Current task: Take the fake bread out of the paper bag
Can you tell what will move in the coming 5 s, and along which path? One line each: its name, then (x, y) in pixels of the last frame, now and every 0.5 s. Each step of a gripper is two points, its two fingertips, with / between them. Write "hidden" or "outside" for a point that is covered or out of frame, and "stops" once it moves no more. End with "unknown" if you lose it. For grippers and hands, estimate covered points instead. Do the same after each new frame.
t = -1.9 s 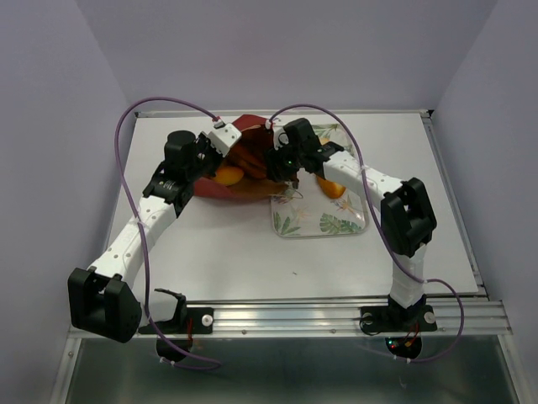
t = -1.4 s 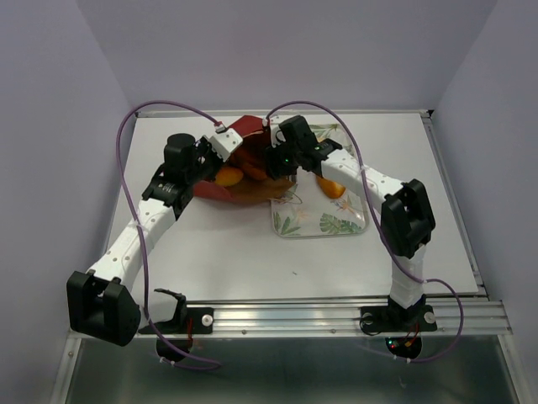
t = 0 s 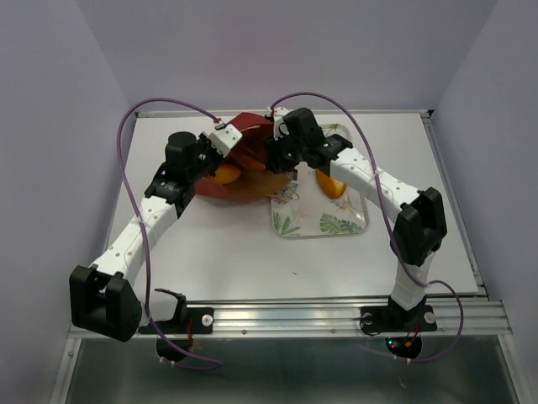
long baguette roll: (247, 159) (248, 163) (250, 165) (253, 165) (254, 165) (251, 165) (248, 164) (249, 159) (255, 155) (275, 155) (289, 154)
metal tongs: (269, 162) (274, 164) (276, 166) (274, 167) (271, 169) (267, 168) (269, 166) (270, 162) (280, 162) (305, 169) (309, 170)
robot's right gripper: (266, 167)/(274, 162) (270, 170)/(277, 166) (273, 173)/(280, 170) (272, 174)/(282, 169) (270, 178)/(282, 174) (266, 177)/(277, 173) (269, 175)/(270, 174) (272, 166)/(276, 164) (280, 174)/(285, 172) (306, 176)/(312, 173) (335, 171)/(342, 169)

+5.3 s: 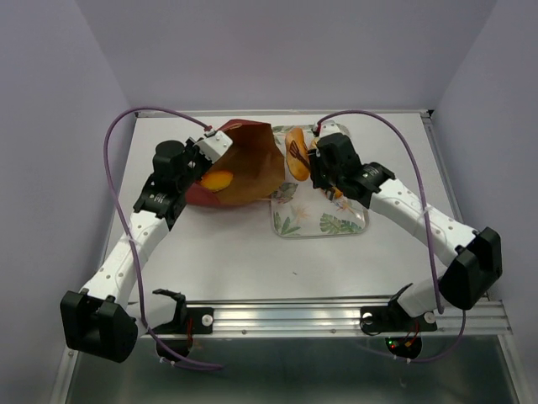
long baguette roll: (297, 154) (295, 161) (297, 164) (300, 164) stops
golden bagel: (216, 180) (218, 181) (218, 181) (218, 181) (218, 181) (218, 179) (218, 178) (219, 177) (222, 177) (223, 175) (224, 172)
metal tongs: (311, 171) (308, 175) (309, 176) (311, 174) (314, 169) (318, 156) (312, 160) (303, 171) (290, 185) (268, 186) (248, 185)
robot's left gripper: (203, 149)/(203, 149) (204, 150)/(204, 150) (205, 150)/(205, 150) (205, 150)/(205, 150) (206, 150)/(206, 150) (209, 152)/(209, 152) (208, 151)/(208, 151) (213, 154)/(213, 154) (215, 156)/(215, 156) stops
robot's right gripper: (314, 174)/(321, 172) (310, 180)/(317, 178) (309, 181)/(320, 179) (309, 180)/(322, 178) (312, 173)/(326, 171) (317, 160)/(331, 158) (314, 161)/(327, 155) (302, 182)/(310, 174) (290, 196)/(297, 189) (273, 192)/(278, 185) (248, 193)/(251, 190)

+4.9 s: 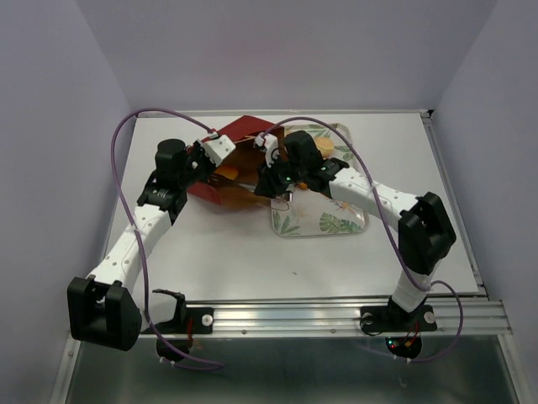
golden bagel: (224, 173) (225, 171) (229, 165) (226, 165) (227, 159) (228, 160) stops
pink sugared bun: hidden hidden hidden (243, 159) (243, 154) (244, 153) (245, 152) (246, 150) (249, 150) stops
metal tongs: (250, 187) (240, 181) (249, 178) (266, 172) (265, 167) (264, 172) (263, 170) (264, 167) (267, 164) (267, 161) (267, 158)
robot's right gripper: (254, 193)/(257, 188) (242, 188)/(245, 185) (245, 182)/(248, 180) (268, 178)/(272, 176) (264, 171)/(268, 170) (265, 184)/(271, 182) (266, 183)/(274, 181) (266, 179)/(276, 175) (269, 176)/(279, 172) (269, 174)/(279, 170) (268, 169)/(278, 165)

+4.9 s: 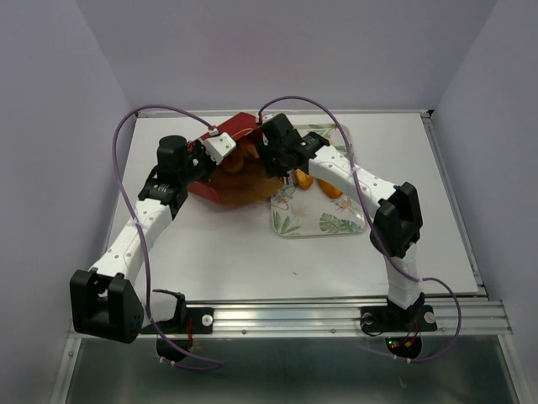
pink sugared bun: (250, 149) (250, 149) (250, 148) (250, 147) (250, 148) (250, 148) (250, 148) (249, 148) (248, 147) (248, 145) (262, 170)
metal tongs: (267, 159) (265, 155) (263, 155) (262, 156) (262, 154) (261, 156) (261, 157) (261, 157) (262, 155) (266, 157) (287, 181)
robot's right gripper: (269, 171)/(278, 167) (267, 160)/(276, 155) (266, 165)/(275, 159) (265, 169)/(275, 163) (264, 164)/(274, 158) (263, 167)/(273, 161) (263, 167)/(271, 163) (264, 166)/(271, 161) (264, 160)/(271, 156) (266, 159)/(273, 155) (288, 188)/(296, 183)

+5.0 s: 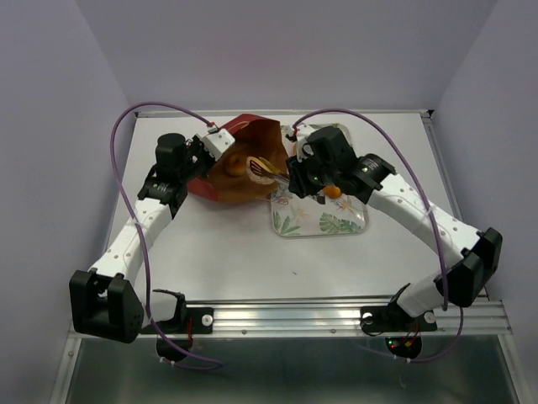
pink sugared bun: (262, 170) (313, 173) (324, 183) (315, 196) (316, 203) stops
metal tongs: (287, 181) (328, 193) (336, 203) (328, 211) (330, 219) (330, 220) (330, 216) (327, 203) (312, 190) (288, 181) (267, 177)
robot's right gripper: (289, 188)/(296, 183) (333, 188)/(342, 186) (334, 225)/(343, 224) (326, 216)/(335, 215) (328, 227)/(337, 226) (328, 226)/(338, 225) (328, 223)/(341, 222) (327, 216)/(341, 215) (318, 199)/(332, 196) (283, 184)/(294, 179) (266, 185)/(277, 181)

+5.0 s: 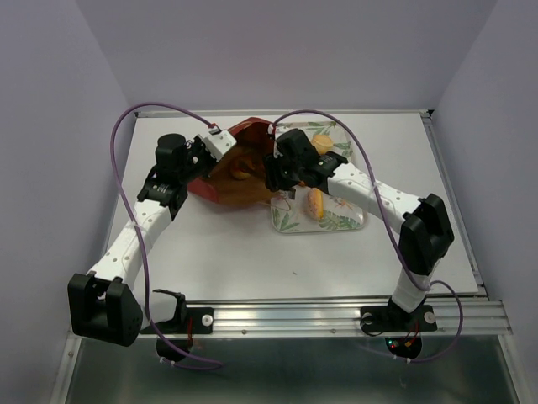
golden bagel: (241, 167) (242, 168) (242, 168) (242, 168) (242, 168) (240, 168) (239, 168) (235, 160) (240, 161) (267, 163) (314, 189)
metal tongs: (267, 177) (264, 169) (263, 170) (262, 172) (261, 173) (261, 173) (261, 172) (263, 166) (274, 168) (301, 174) (333, 202)
robot's right gripper: (266, 185)/(277, 180) (263, 174)/(275, 171) (263, 177)/(276, 173) (263, 180)/(275, 177) (260, 184)/(273, 181) (261, 183)/(269, 181) (261, 182)/(268, 180) (259, 167)/(266, 165) (268, 172)/(275, 170) (302, 180)/(308, 178) (354, 199)/(362, 200)

